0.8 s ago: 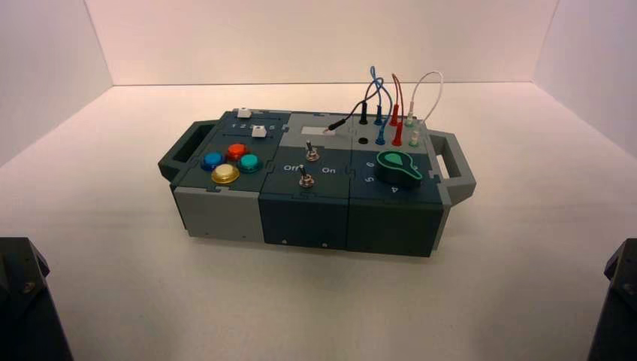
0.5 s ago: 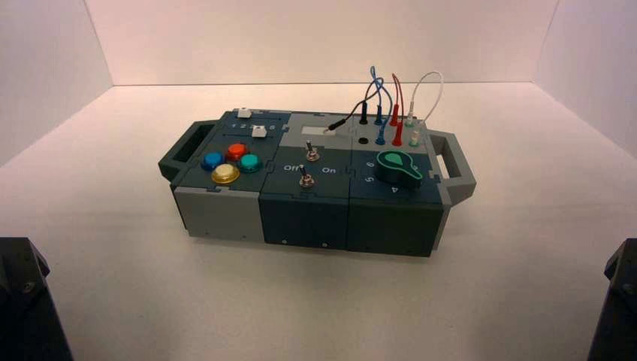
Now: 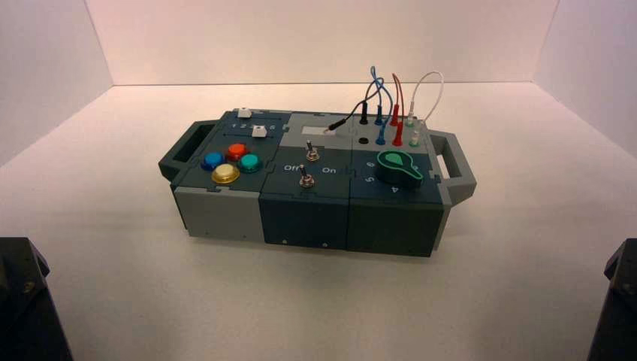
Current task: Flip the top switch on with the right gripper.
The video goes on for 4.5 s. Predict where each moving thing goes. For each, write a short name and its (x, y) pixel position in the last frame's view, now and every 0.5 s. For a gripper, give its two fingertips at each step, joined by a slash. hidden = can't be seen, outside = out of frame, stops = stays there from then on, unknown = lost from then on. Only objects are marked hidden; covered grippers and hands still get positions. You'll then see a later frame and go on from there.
robot's left gripper: outside (125, 11)/(125, 11) (178, 88)/(178, 88) (191, 126)/(191, 126) (195, 150)/(196, 150) (197, 155)/(198, 155) stops
robot's right gripper: outside outside outside (338, 51)/(339, 51) (306, 98)/(307, 98) (286, 120)/(287, 120) (294, 144)/(295, 145) (303, 141)/(303, 141) (313, 143)/(313, 143) unknown

